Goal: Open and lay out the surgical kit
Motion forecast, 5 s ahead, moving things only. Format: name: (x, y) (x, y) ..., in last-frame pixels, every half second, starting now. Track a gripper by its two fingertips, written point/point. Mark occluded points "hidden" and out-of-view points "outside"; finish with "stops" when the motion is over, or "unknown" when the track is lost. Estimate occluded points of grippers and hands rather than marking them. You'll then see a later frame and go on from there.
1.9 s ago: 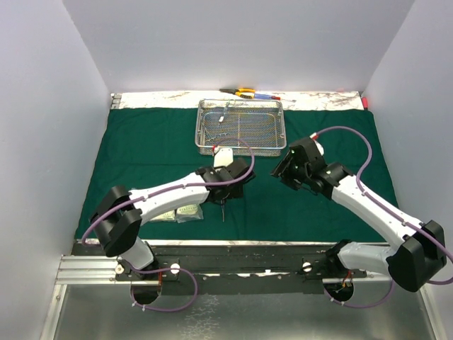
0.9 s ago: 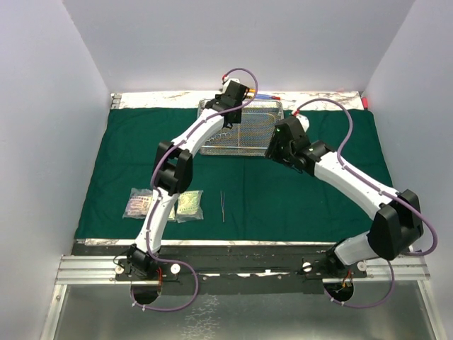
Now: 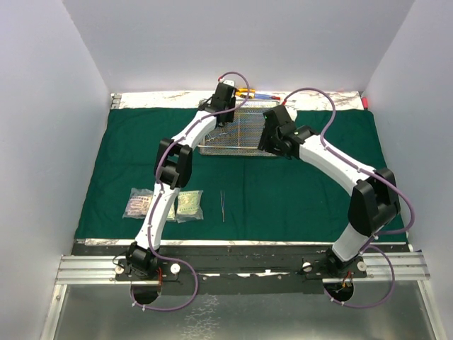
steel scissors: hidden hidden hidden hidden (256, 118) (254, 122) (258, 114) (263, 101) (259, 97) (252, 97) (243, 102)
robot's left gripper: (219, 115)/(228, 117) (224, 115)/(225, 115) (227, 111)/(228, 111) (236, 115)/(237, 116) (248, 128)/(249, 129) (251, 136)/(252, 136) (251, 133)/(252, 134) (235, 112)/(251, 111) (239, 119)/(244, 101) (241, 111)/(240, 91) (241, 108)/(239, 102)
robot's right gripper: (262, 146)/(271, 149) (265, 146)/(274, 148) (266, 145)/(275, 148) (270, 141)/(280, 145) (265, 107)/(281, 112) (256, 113)/(267, 114) (255, 117)/(255, 117) (269, 96)/(269, 96) (266, 89)/(266, 89) (260, 93)/(260, 93) (247, 99)/(247, 99)

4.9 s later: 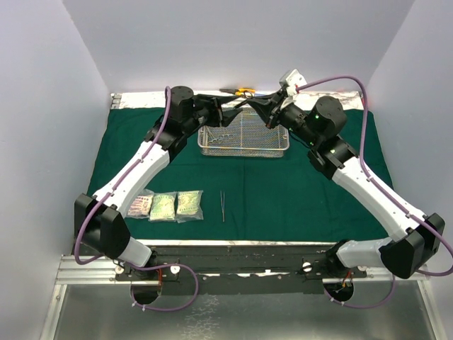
steel scissors: (243, 101) (246, 107) (247, 114) (243, 124) (241, 132) (240, 133) (255, 148) (274, 177) (292, 207) stops
robot's left gripper: (241, 108)/(239, 97) (239, 104)/(239, 102) (238, 100)/(238, 99) (241, 98)/(241, 98) (245, 108)/(245, 108) (245, 110)/(245, 110) (230, 111)/(242, 115) (202, 135)/(220, 135) (201, 134)/(218, 135) (200, 134)/(218, 135) (204, 130)/(222, 129)
robot's right gripper: (248, 99)/(248, 99) (244, 106)/(247, 101) (252, 125)/(266, 112) (241, 141)/(255, 135) (240, 133)/(250, 127) (236, 132)/(239, 131) (247, 138)/(247, 138) (288, 204)/(288, 204) (293, 209)/(293, 209) (289, 208)/(298, 208) (280, 176)/(290, 178)

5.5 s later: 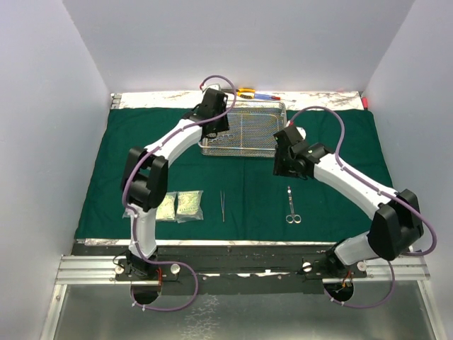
steel tweezers: hidden hidden hidden hidden hidden (227, 127) (242, 129) (253, 118) (260, 103) (260, 103) (261, 117)
robot's left gripper: (218, 127)/(226, 126) (213, 135)/(218, 135) (203, 134)/(208, 135) (203, 134)/(204, 134) (209, 127)/(209, 127) (223, 114)/(223, 114) (245, 133)/(245, 133) (256, 111)/(256, 111) (262, 89)/(262, 89) (262, 89)/(262, 89) (245, 106)/(253, 105)
robot's right gripper: (276, 172)/(284, 173) (276, 172)/(283, 172) (276, 171)/(282, 171) (276, 170)/(280, 171) (276, 170)/(279, 170) (275, 158)/(278, 158) (275, 143)/(280, 145) (266, 125)/(273, 128) (259, 117)/(262, 117) (253, 112)/(253, 112) (259, 123)/(259, 123)

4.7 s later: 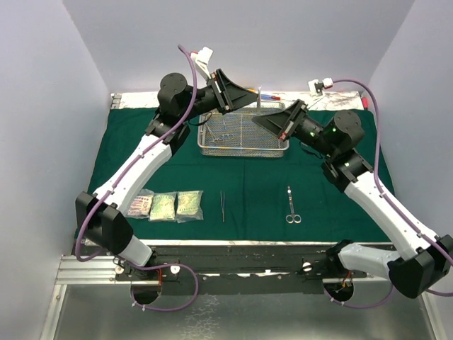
steel tweezers: (259, 106) (262, 126) (245, 184) (242, 202) (241, 205) stops
robot's left gripper: (256, 97)/(259, 95) (233, 123)/(243, 123) (193, 149)/(209, 145) (182, 161)/(199, 156) (179, 164)/(196, 159) (178, 164)/(196, 160) (178, 166)/(195, 161) (177, 167)/(194, 163) (192, 143)/(209, 141) (219, 130)/(225, 131) (206, 131)/(210, 132)
robot's right gripper: (255, 116)/(255, 116) (260, 139)/(260, 139) (242, 197)/(242, 197) (242, 210)/(242, 210) (241, 213)/(241, 213) (239, 209)/(239, 209) (239, 214)/(239, 214) (234, 214)/(241, 213) (246, 182)/(255, 184) (267, 177)/(276, 179) (276, 171)/(284, 173)

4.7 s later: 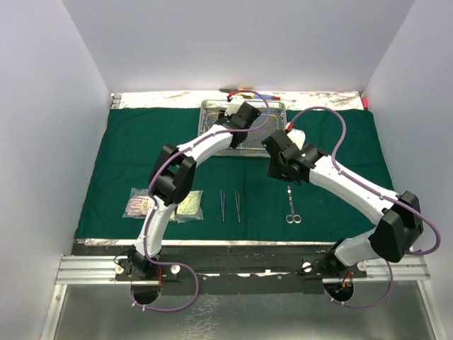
steel tweezers: hidden hidden hidden hidden hidden hidden (248, 108) (251, 105) (255, 98) (259, 89) (259, 87)
robot's left gripper: (216, 131)/(221, 131) (204, 130)/(208, 130) (202, 130)/(205, 130) (201, 131)/(204, 131) (203, 130)/(203, 130) (212, 117)/(212, 117) (241, 105)/(241, 105) (257, 95)/(257, 95) (259, 90)/(259, 90) (262, 79)/(262, 79) (263, 74)/(263, 74)
robot's right gripper: (273, 173)/(281, 175) (276, 171)/(284, 173) (276, 172)/(283, 173) (277, 172)/(283, 174) (276, 168)/(281, 170) (277, 168)/(281, 169) (270, 144)/(278, 148) (264, 129)/(273, 136) (260, 118)/(267, 125) (257, 101)/(260, 104) (251, 98)/(253, 100)

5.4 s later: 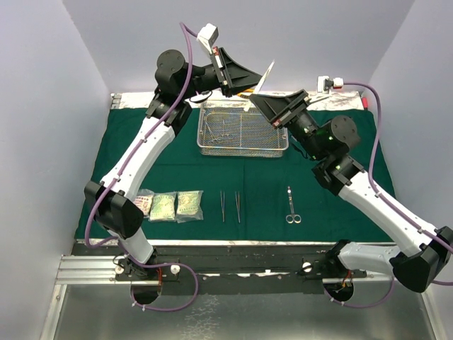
steel tweezers: (259, 86) (256, 88) (267, 123) (258, 175) (251, 201) (250, 205) stops
robot's left gripper: (263, 76)/(263, 76) (261, 79)/(261, 79) (243, 121)/(250, 115) (210, 140)/(224, 137) (197, 151)/(212, 148) (193, 154)/(209, 151) (192, 153)/(208, 151) (208, 132)/(220, 131) (227, 123)/(232, 123) (222, 130)/(228, 130) (224, 129)/(225, 129)
robot's right gripper: (250, 95)/(252, 96) (248, 95)/(248, 95) (263, 129)/(263, 129) (258, 187)/(258, 187) (252, 209)/(252, 209) (250, 215)/(250, 215) (244, 199)/(252, 199) (264, 168)/(271, 170) (286, 160)/(292, 163) (289, 159)/(296, 161) (290, 160)/(295, 162)

